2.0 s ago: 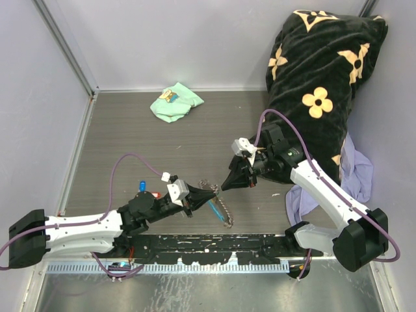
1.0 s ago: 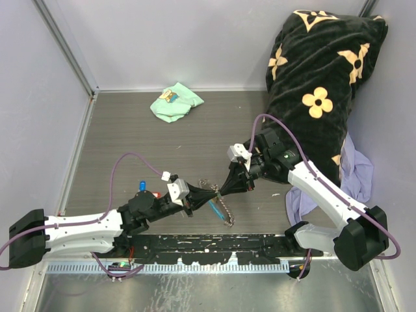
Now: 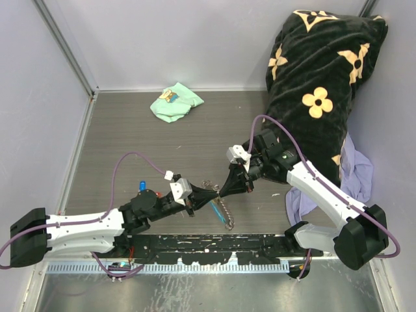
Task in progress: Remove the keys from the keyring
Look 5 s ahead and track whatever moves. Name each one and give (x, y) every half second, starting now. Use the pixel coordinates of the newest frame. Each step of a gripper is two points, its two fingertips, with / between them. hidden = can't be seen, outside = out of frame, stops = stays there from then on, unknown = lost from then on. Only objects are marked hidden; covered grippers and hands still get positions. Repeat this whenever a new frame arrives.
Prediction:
large keyring with blue handle and keys: (219, 205) (226, 199) (231, 193) (235, 190) (232, 192) (232, 191) (231, 192) (230, 193) (227, 191) stops
robot's left gripper: (218, 193)/(218, 194) (202, 187)/(208, 201) (221, 186)/(224, 194) (229, 180)/(232, 187) (229, 174)/(232, 180) (231, 175)/(233, 180) (232, 176)/(234, 180) (232, 178)/(233, 179) (228, 178)/(229, 179) (224, 176)/(224, 177) (223, 177)/(224, 178)
robot's right gripper: (219, 194)/(219, 194) (228, 187)/(228, 187) (238, 177)/(238, 177) (237, 176)/(237, 176) (236, 177)/(236, 177) (235, 178)/(235, 178) (234, 177)/(234, 177) (234, 180)/(233, 177) (240, 177)/(238, 165) (232, 181)/(232, 179) (229, 181)/(229, 179)

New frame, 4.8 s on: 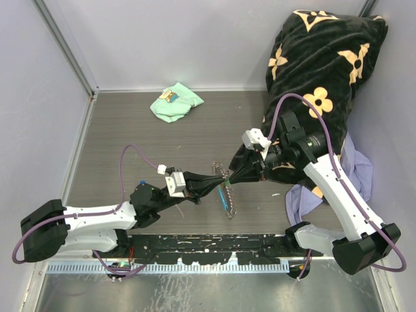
robot's left gripper: (224, 177)/(224, 178) (223, 177)/(223, 178) (223, 177)/(224, 178) (225, 178)/(225, 178) (219, 174)/(221, 180) (210, 178)/(213, 188) (224, 179)/(226, 186) (228, 177)/(230, 183) (231, 177)/(232, 181) (232, 178)/(232, 179) (226, 177)/(226, 178)
robot's right gripper: (230, 181)/(229, 179) (228, 180)/(228, 179) (228, 181)/(226, 175) (227, 180)/(226, 177) (228, 178)/(228, 178) (233, 176)/(233, 176) (234, 175)/(234, 175) (234, 177)/(234, 177) (233, 178)/(233, 178) (233, 178)/(233, 178) (238, 178)/(236, 170)

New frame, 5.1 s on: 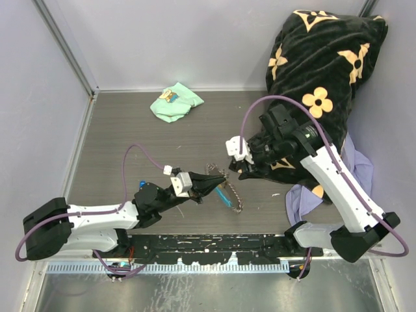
robot's left gripper: (225, 177)/(225, 178) (223, 177)/(223, 177) (223, 177)/(223, 178) (223, 177)/(223, 178) (224, 178)/(224, 179) (225, 179)/(225, 180) (225, 179)/(225, 180) (221, 176)/(224, 184) (198, 180)/(203, 194) (215, 184)/(219, 195) (219, 183)/(222, 189)
robot's right gripper: (239, 178)/(237, 170) (230, 178)/(230, 178) (228, 181)/(227, 179) (228, 179)/(227, 177) (227, 180)/(226, 177) (227, 181)/(226, 178) (227, 180)/(226, 177) (227, 179)/(227, 179) (232, 179)/(232, 179) (227, 183)/(227, 183) (227, 184)/(227, 184)

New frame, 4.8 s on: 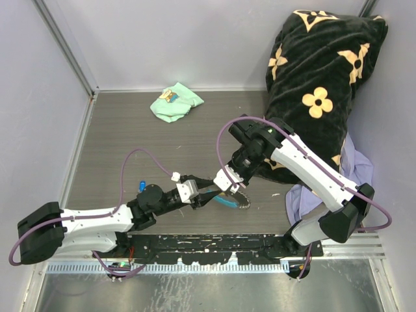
robot's right gripper: (227, 184)/(227, 184) (227, 183)/(227, 183) (225, 185)/(225, 185) (225, 185)/(225, 185) (225, 185)/(225, 185) (231, 180)/(228, 173) (229, 190)/(228, 188) (225, 185)/(225, 184) stops

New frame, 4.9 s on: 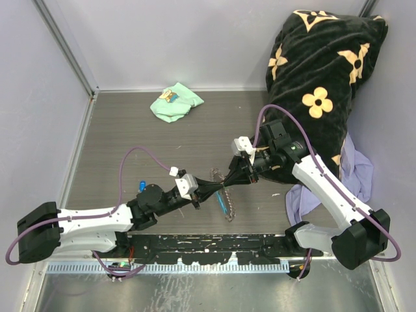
large keyring with blue handle and keys: (223, 195) (227, 199) (230, 201) (230, 202) (230, 203) (230, 204) (231, 204) (231, 204) (231, 205) (228, 205) (227, 205)
robot's left gripper: (222, 183)/(222, 184) (215, 179)/(219, 189) (212, 194)/(215, 205) (218, 194)/(223, 207) (223, 197)/(226, 208) (226, 200)/(227, 206) (229, 200)/(229, 206) (230, 202)/(230, 202) (225, 199)/(225, 200) (222, 198)/(222, 199) (221, 196)/(221, 197)
robot's right gripper: (224, 184)/(223, 182) (226, 186)/(226, 186) (231, 191)/(231, 191) (231, 193)/(231, 193) (231, 194)/(231, 194) (231, 194)/(231, 194) (232, 195)/(232, 195) (232, 195)/(232, 195) (232, 195)/(232, 195) (231, 195)/(231, 195) (228, 195)/(228, 195)

